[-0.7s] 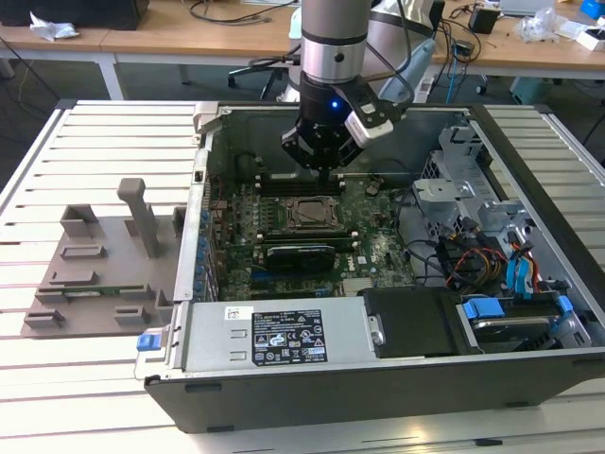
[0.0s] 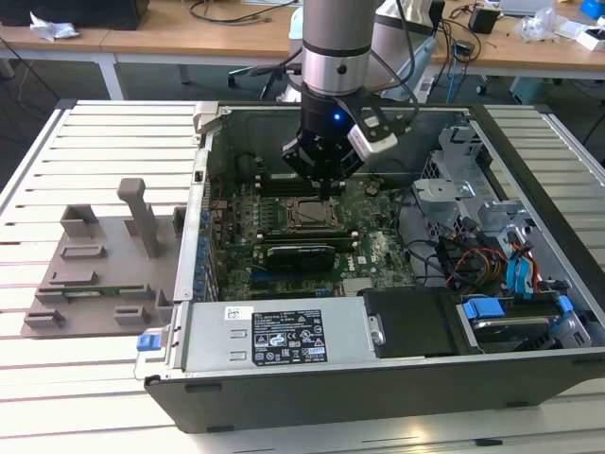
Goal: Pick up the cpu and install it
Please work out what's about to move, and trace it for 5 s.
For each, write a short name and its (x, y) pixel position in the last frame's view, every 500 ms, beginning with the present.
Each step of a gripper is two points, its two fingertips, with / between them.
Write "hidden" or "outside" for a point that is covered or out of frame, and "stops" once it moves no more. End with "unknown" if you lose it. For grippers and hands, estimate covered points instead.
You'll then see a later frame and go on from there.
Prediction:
metal CPU socket locking lever: (310, 217) (310, 217) (310, 217) (310, 217) (310, 217) (310, 218) (310, 221) (309, 224) stops
gripper: (323, 198)/(323, 198) (324, 203)/(324, 203) (325, 208)/(324, 208) (325, 211)/(325, 211) (325, 211)/(325, 211) (323, 216)/(323, 216) (316, 223)/(315, 223) (309, 228)/(309, 228) (298, 233)/(298, 233) (292, 234)/(291, 234) (288, 234)/(288, 234)

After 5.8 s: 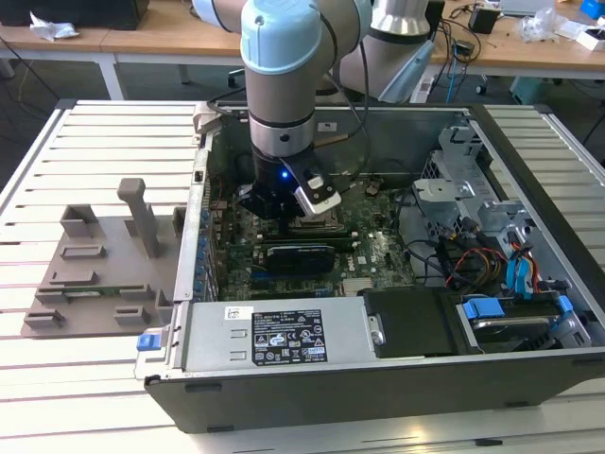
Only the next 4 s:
gripper: (284, 232)/(284, 232) (284, 230)/(284, 230) (287, 229)/(287, 229) (301, 227)/(301, 227) (313, 222)/(313, 222) (314, 217)/(314, 217) (315, 209)/(315, 209) (316, 201)/(316, 201) (317, 191)/(317, 191)

